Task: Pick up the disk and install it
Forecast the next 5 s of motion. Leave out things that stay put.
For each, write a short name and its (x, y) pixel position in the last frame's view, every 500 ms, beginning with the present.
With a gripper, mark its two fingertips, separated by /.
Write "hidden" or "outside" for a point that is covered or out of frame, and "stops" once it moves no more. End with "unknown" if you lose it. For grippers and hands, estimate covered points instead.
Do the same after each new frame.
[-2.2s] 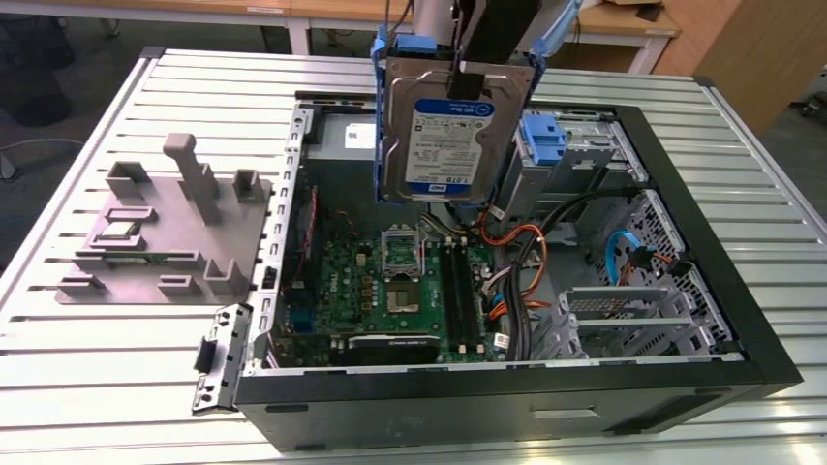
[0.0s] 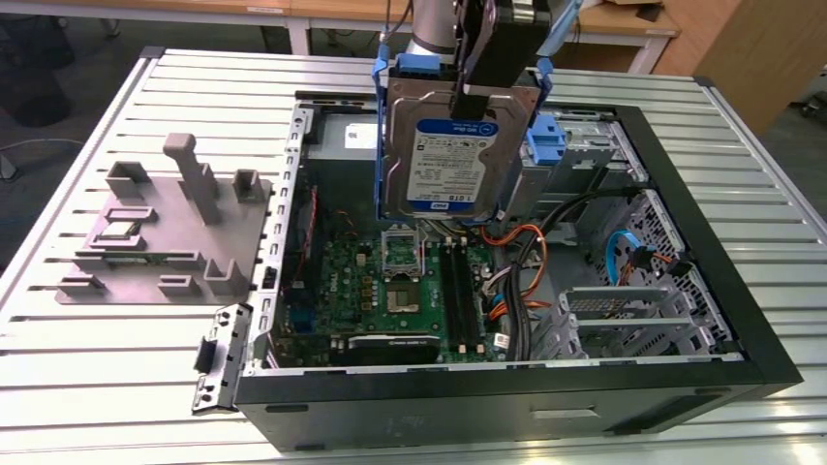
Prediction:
hard drive in blue caddy: (454, 142) (459, 144) (465, 147) (471, 149) (476, 151) (478, 152) (482, 152) stops
black robot gripper: (468, 119)/(467, 103) (474, 121)/(472, 106) (479, 124)/(477, 108) (485, 126)/(483, 110) (490, 128)/(487, 113) (492, 130)/(490, 114) (495, 130)/(492, 115) (500, 131)/(497, 116) stops

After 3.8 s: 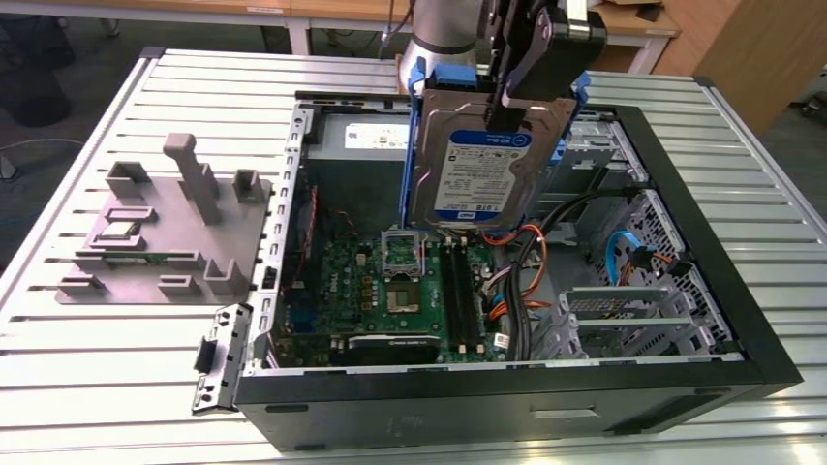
hard drive in blue caddy: (487, 152) (488, 153) (488, 153) (489, 154) (490, 156) (491, 158) (492, 158) (492, 156) (498, 156) (505, 157) (511, 160)
black robot gripper: (503, 132)/(500, 116) (503, 132)/(501, 117) (504, 133)/(501, 117) (504, 133)/(502, 118) (505, 135)/(503, 119) (506, 137)/(504, 121) (507, 136)/(505, 120) (508, 134)/(505, 119) (514, 134)/(511, 119) (521, 135)/(518, 119) (528, 138)/(525, 122)

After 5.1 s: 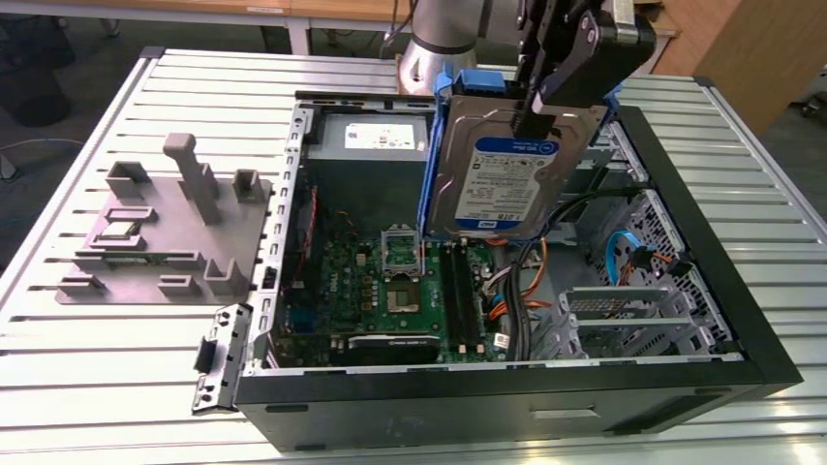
hard drive in blue caddy: (512, 160) (515, 165) (518, 169) (519, 171) (520, 171) (521, 168) (523, 167) (524, 167) (528, 173) (532, 181) (537, 187)
black robot gripper: (530, 138)/(526, 123) (534, 145)/(530, 128) (538, 150)/(534, 133) (539, 152)/(536, 135) (540, 153)/(537, 136) (542, 149)/(538, 132) (544, 147)/(540, 130) (546, 147)/(542, 130) (549, 155)/(545, 138) (553, 164)/(548, 147) (560, 171)/(554, 154)

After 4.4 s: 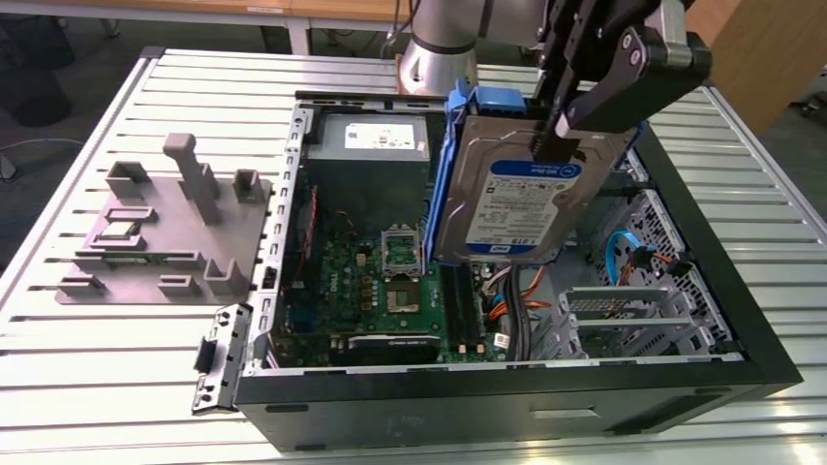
hard drive in blue caddy: (531, 180) (536, 185) (541, 191) (547, 197) (552, 203) (570, 206) (586, 212) (595, 216) (604, 219) (617, 222) (631, 225)
black robot gripper: (552, 163)/(547, 146) (558, 170)/(553, 153) (565, 177)/(559, 160) (571, 184)/(565, 166) (578, 191)/(571, 173) (598, 195)/(591, 177) (616, 201)/(608, 183) (625, 205)/(617, 187) (635, 209)/(626, 191) (652, 212)/(642, 194) (669, 215)/(658, 197)

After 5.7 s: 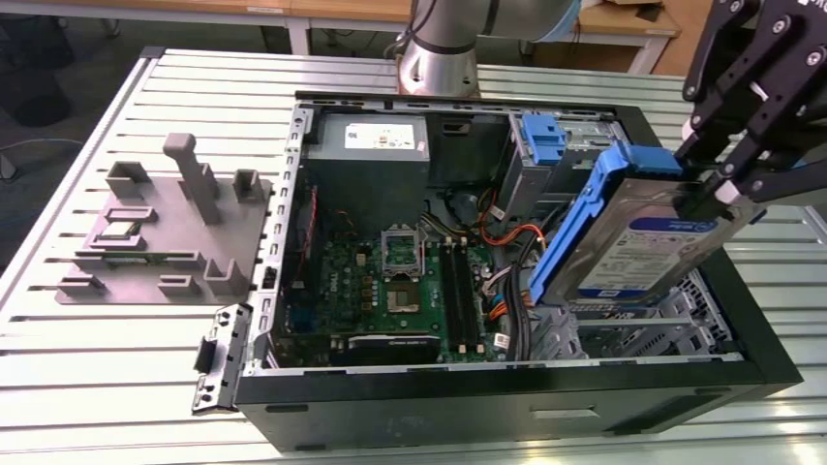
hard drive in blue caddy: (650, 229) (656, 230) (663, 232) (669, 234) (675, 235) (679, 235) (682, 235) (685, 235) stops
black robot gripper: (693, 220)/(681, 201) (701, 221)/(689, 203) (709, 223)/(697, 205) (717, 225)/(704, 207) (724, 226)/(711, 208) (729, 226)/(716, 208) (733, 227)/(720, 208) (737, 227)/(724, 209) stops

